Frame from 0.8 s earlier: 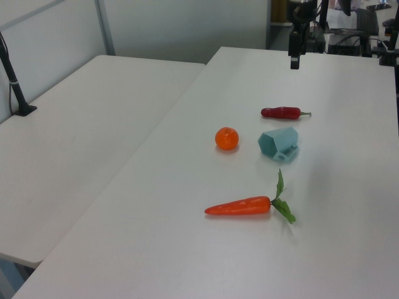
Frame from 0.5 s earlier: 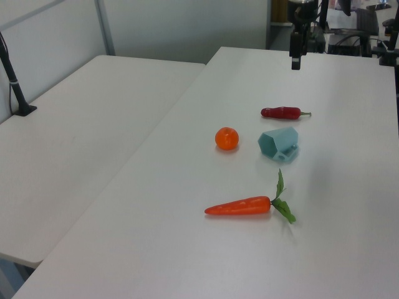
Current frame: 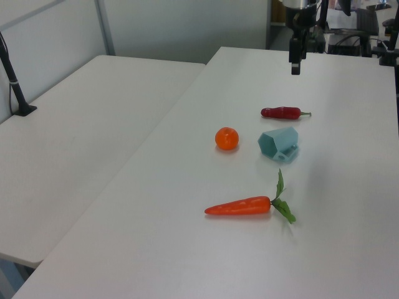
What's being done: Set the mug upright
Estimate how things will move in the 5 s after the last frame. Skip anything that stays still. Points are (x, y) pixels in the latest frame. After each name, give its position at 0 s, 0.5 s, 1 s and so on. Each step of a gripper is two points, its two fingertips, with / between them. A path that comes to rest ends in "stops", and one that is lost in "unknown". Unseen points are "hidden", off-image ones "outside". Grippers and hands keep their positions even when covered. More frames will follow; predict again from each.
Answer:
light blue hexagonal mug: (279, 145) (279, 145) (279, 145) (280, 144) (287, 141) (294, 137) (293, 129) (279, 127) (272, 136) (274, 142) (275, 142)
gripper: (305, 61)/(299, 75) (292, 88)/(284, 109) (280, 113)/(268, 137) (285, 117)/(274, 141) (290, 124)/(286, 142) (299, 126)/(299, 131) (299, 115)/(299, 117) (279, 112)/(279, 113) (272, 131)/(272, 132) (270, 131)/(271, 133) (269, 105)/(276, 119)

